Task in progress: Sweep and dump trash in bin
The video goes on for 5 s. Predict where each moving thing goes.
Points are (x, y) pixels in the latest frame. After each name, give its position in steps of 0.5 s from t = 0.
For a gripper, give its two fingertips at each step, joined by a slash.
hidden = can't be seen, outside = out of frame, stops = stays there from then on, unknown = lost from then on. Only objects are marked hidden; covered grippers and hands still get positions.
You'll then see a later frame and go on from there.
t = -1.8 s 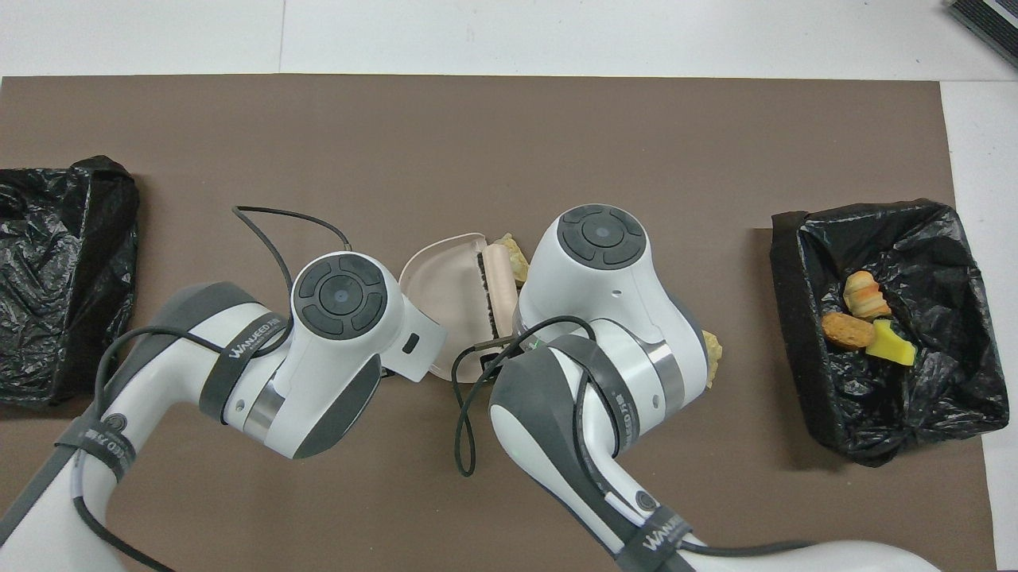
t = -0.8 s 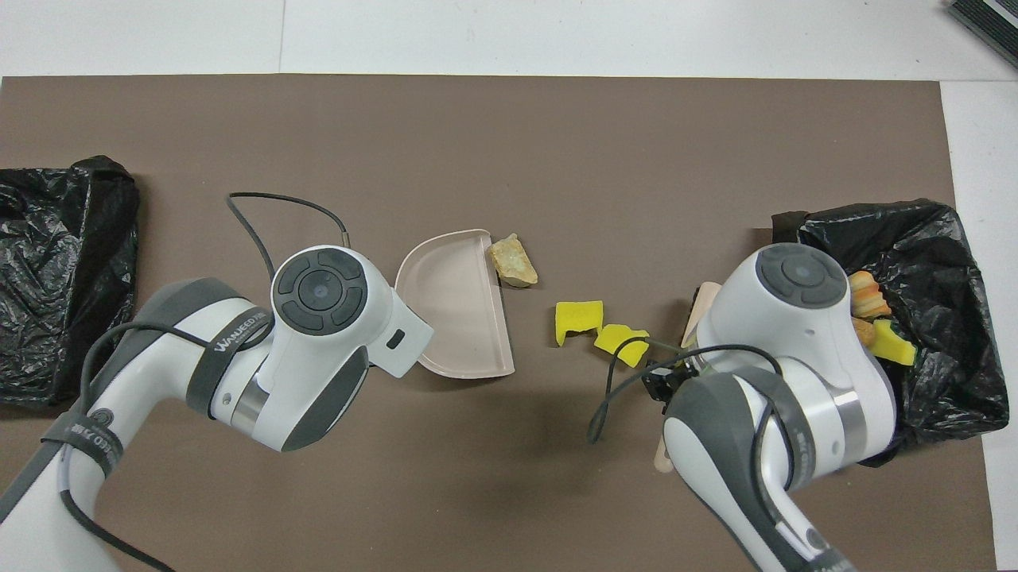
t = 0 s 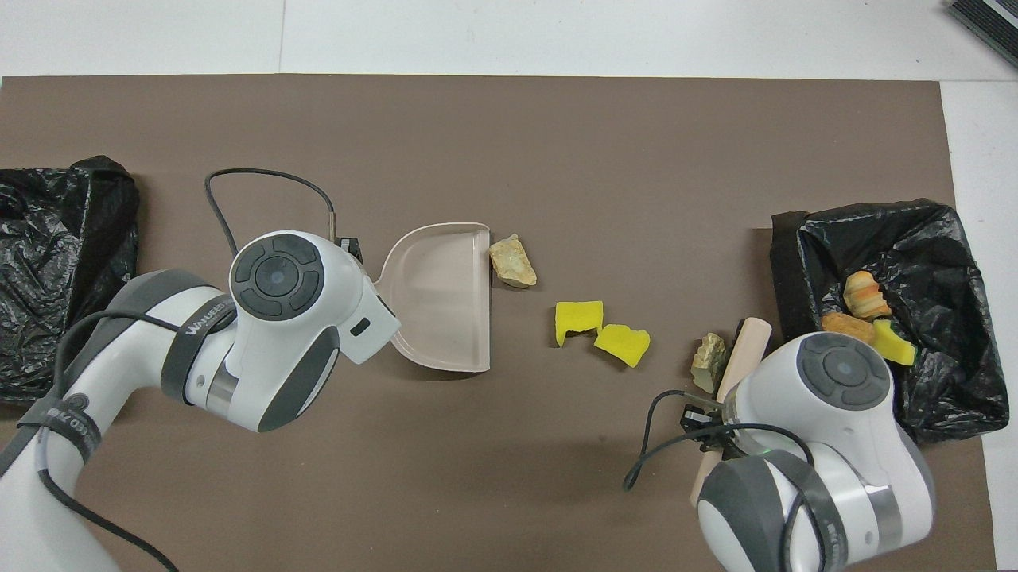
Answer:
beige dustpan: (422, 297) (423, 296) (420, 297) (415, 299) (415, 299) (415, 299) (408, 301) (394, 302) (311, 292) (124, 271) (10, 259)
beige hand brush: (728, 410) (730, 420) (684, 411) (628, 395) (549, 362) (473, 353) (450, 371) (514, 361) (532, 359) (470, 427) (435, 479)
tan bread wedge: (512, 262) (512, 262) (512, 262) (512, 262) (498, 259) (450, 251) (428, 257) (422, 263) (346, 248) (146, 223) (10, 200)
tan bread chunk: (708, 361) (704, 360) (664, 346) (615, 330) (537, 299) (452, 292) (422, 304) (424, 308) (352, 295) (160, 273) (21, 253)
yellow sponge piece: (579, 321) (579, 321) (563, 315) (540, 308) (484, 307) (406, 295) (392, 297) (382, 296) (303, 285) (157, 283) hidden
yellow sponge piece: (622, 343) (622, 343) (602, 341) (574, 339) (517, 338) (438, 332) (406, 340) (395, 340) (317, 334) (138, 322) (11, 307)
robot's left gripper: (355, 302)/(356, 281) (355, 299)/(357, 278) (350, 301)/(352, 281) (347, 303)/(347, 283) (346, 304)/(347, 283) (346, 304)/(347, 284) (339, 303)/(341, 282) (322, 297)/(326, 277) (232, 288)/(235, 266) (12, 303)/(7, 278) outside
robot's right gripper: (722, 450)/(706, 443) (733, 466)/(716, 461) (694, 452)/(678, 448) (622, 430)/(607, 424) (547, 391)/(532, 385) (466, 386)/(451, 381) (444, 414)/(428, 412) (533, 409)/(516, 409) (551, 402)/(534, 402) (479, 481)/(462, 483) (450, 532)/(433, 534)

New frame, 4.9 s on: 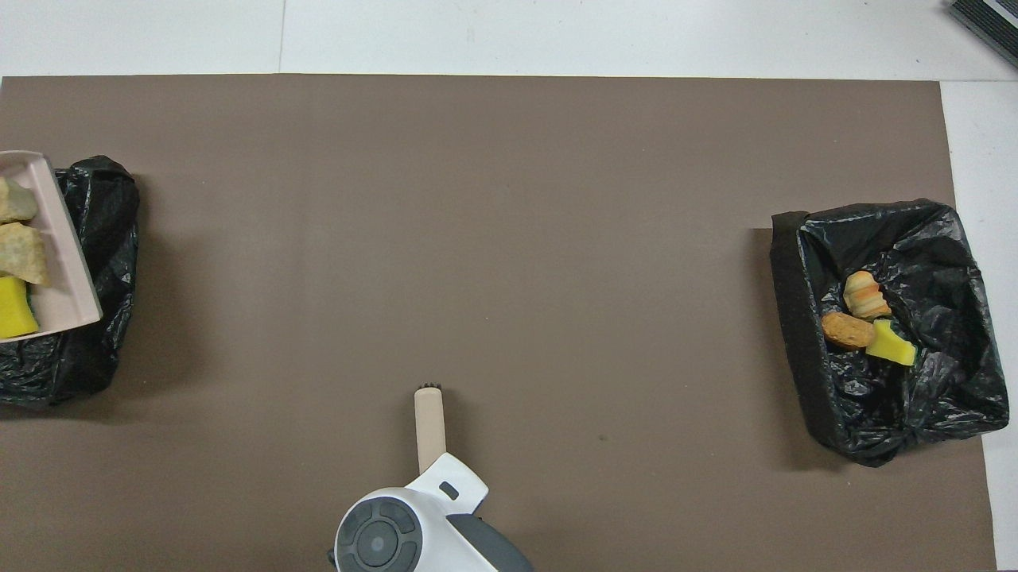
beige dustpan: (13, 249) (2, 294) hidden hidden hidden hidden (19, 212) (178, 232) (354, 249) (446, 242) (461, 239)
tan bread wedge: (10, 200) hidden hidden (6, 246) (31, 241) (48, 241) (48, 241) hidden hidden (48, 241) (48, 241)
tan bread chunk: (21, 253) hidden hidden (33, 288) (33, 288) (33, 288) (33, 288) hidden hidden (33, 288) (33, 288)
robot's left gripper: outside outside outside outside outside outside outside (77, 242)/(75, 215) (296, 293)/(282, 274) (420, 301)/(400, 292) (463, 298)/(443, 295)
robot's right gripper: (447, 530)/(430, 531) (458, 526)/(438, 528) (495, 459)/(430, 459) (608, 356)/(541, 360) (710, 302)/(640, 316) (785, 276)/(716, 292) (897, 264)/(825, 275) (996, 270)/(915, 271) (984, 274)/(902, 269) (975, 270)/(888, 271) (965, 272)/(880, 272)

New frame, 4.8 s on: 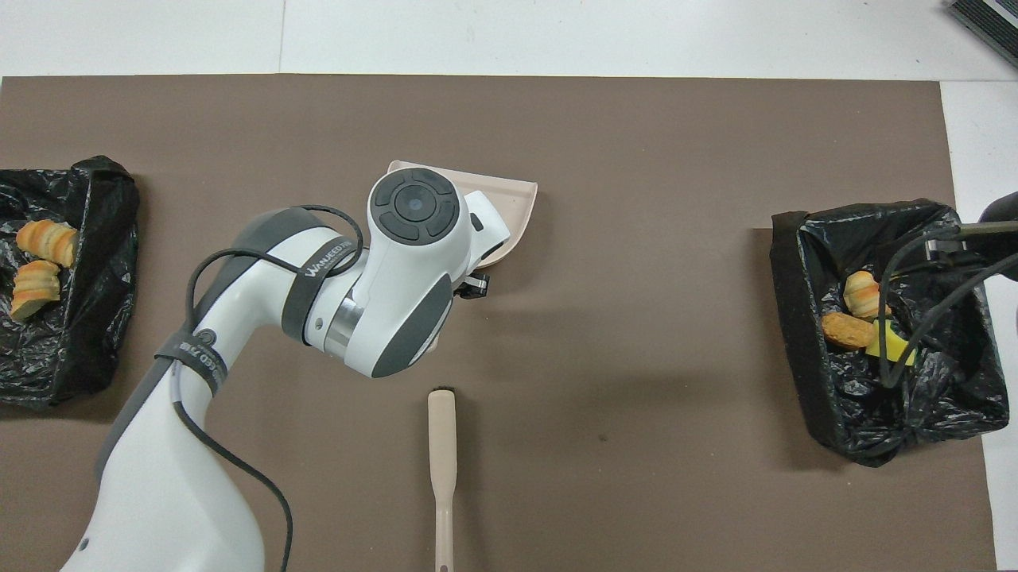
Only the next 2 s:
robot's left gripper: (449, 290)/(428, 287) (474, 293)/(454, 291) (478, 270)/(425, 267) (354, 223)/(281, 216) (176, 233)/(90, 220)

